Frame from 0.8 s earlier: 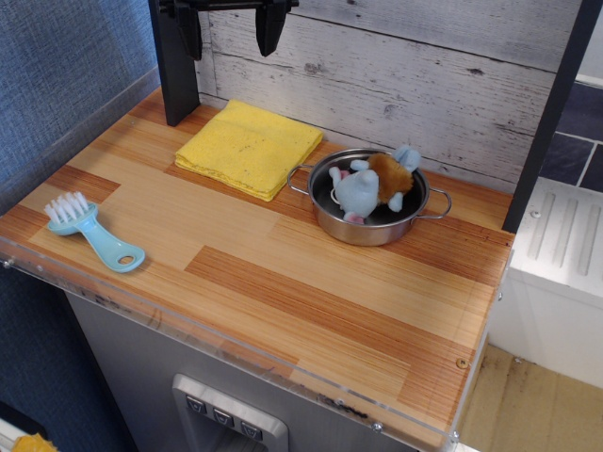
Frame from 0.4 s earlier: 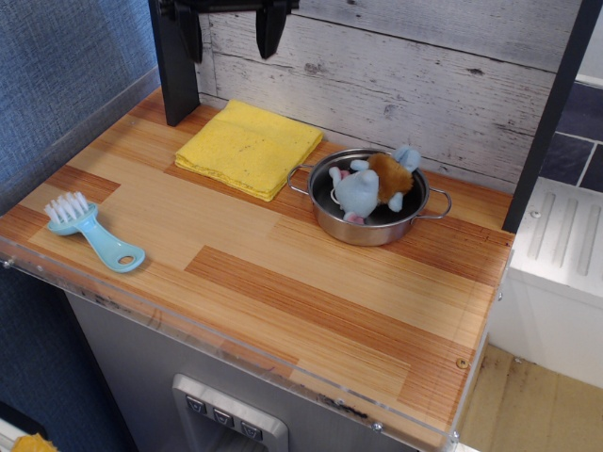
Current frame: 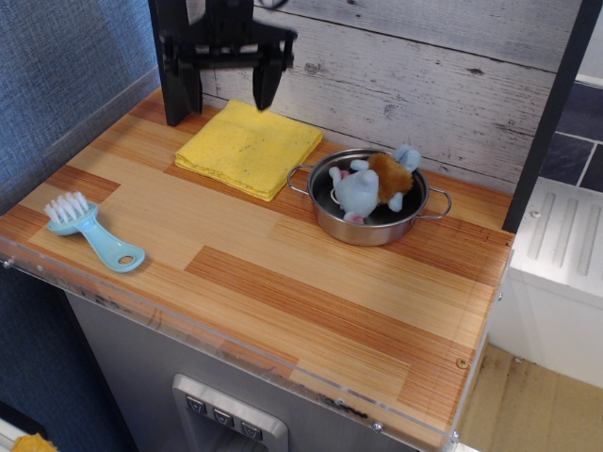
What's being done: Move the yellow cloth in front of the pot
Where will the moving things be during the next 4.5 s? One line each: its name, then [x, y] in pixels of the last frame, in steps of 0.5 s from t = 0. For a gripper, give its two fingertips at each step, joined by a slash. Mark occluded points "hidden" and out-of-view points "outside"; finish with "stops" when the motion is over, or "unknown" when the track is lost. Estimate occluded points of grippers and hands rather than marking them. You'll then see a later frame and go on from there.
yellow cloth: [249, 149] [249, 149] [249, 149] [244, 165] [236, 193] [244, 224] [268, 259] [312, 294] [329, 307] [335, 311]
steel pot: [367, 197] [367, 197] [367, 197] [367, 197] [367, 197] [371, 198] [383, 200] [403, 201] stops
blue and brown plush mouse: [374, 184] [374, 184] [374, 184] [374, 184] [374, 184] [375, 184] [379, 187] [392, 191] [403, 191] [411, 190]
black robot gripper: [195, 114]/[262, 110] [194, 131]/[256, 128] [209, 153]/[267, 151] [206, 179]/[264, 169] [198, 207]/[258, 197] [207, 236]/[268, 224] [230, 270]/[294, 258] [271, 307]/[338, 296] [288, 304]/[359, 293] [297, 266]/[372, 253]

